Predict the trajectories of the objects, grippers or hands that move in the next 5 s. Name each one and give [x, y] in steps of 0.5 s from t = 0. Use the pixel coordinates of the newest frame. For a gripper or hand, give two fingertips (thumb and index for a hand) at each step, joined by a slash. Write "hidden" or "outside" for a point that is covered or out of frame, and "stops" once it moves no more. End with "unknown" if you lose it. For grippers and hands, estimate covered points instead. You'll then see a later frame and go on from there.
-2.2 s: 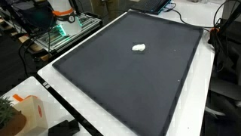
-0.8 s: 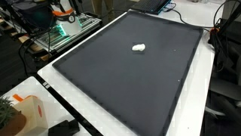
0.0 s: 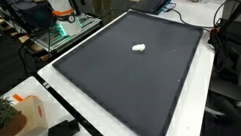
gripper: [85, 6]/outside [102, 12]/[117, 5] [117, 26]/[131, 16] [118, 37]/[129, 28] [125, 33]/[135, 25] [143, 18]/[149, 8] [138, 30]/[146, 19] [137, 32]/[145, 22] [131, 41]/[138, 32] [129, 45]/[135, 36] [130, 44]/[136, 36]

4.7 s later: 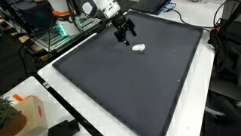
gripper: [129, 44]/[135, 36] [131, 44]/[137, 35] [132, 41]/[139, 32] [132, 37]/[140, 28] [134, 35]/[142, 26] [137, 33]/[145, 25] [137, 32]/[145, 24] [138, 30]/[147, 22] [142, 27]/[150, 19] [143, 27]/[151, 19] [143, 22]/[153, 16]

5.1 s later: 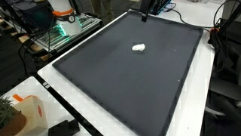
gripper: [144, 21]/[153, 15] [146, 23]/[155, 17] [148, 30]/[156, 23] [148, 31]/[157, 25] [148, 35]/[157, 28] [147, 43]/[156, 36] [146, 47]/[155, 40] [145, 49]/[154, 41] [144, 51]/[152, 43] [151, 43]/[157, 34] [150, 26]/[158, 18]

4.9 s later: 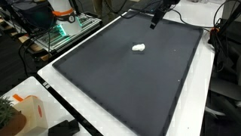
teal measuring cup: hidden hidden hidden hidden hidden hidden hidden hidden hidden [123, 1] [129, 5]
gripper: [152, 28]/[159, 20] [144, 18]/[153, 11] [148, 16]/[157, 9] [145, 12]/[153, 3] [136, 3]/outside [137, 1]/outside outside outside outside outside outside

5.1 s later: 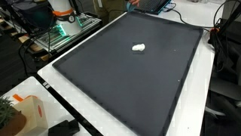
teal measuring cup: [131, 6] [134, 4] [135, 4] [135, 4] [135, 5] [134, 11] [132, 20] [133, 25] [131, 33] [132, 36] [133, 38]
human hand: [130, 2]/[133, 4] [136, 1]/[141, 4] outside outside outside outside outside outside outside outside outside
gripper: outside outside outside outside outside outside [130, 4]/[134, 1] [132, 10]/[136, 6] [132, 21]/[133, 17] [133, 22]/[134, 18] [136, 26]/[137, 22]

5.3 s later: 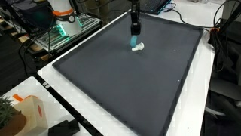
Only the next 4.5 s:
teal measuring cup: [134, 39] [134, 41] [134, 42] [129, 32] [123, 17] [116, 3] hidden hidden hidden hidden
gripper: [136, 29]/[137, 25] [137, 31]/[138, 27] [137, 32]/[138, 28] [135, 23]/[136, 20] outside outside outside outside outside [124, 16]/[131, 9]

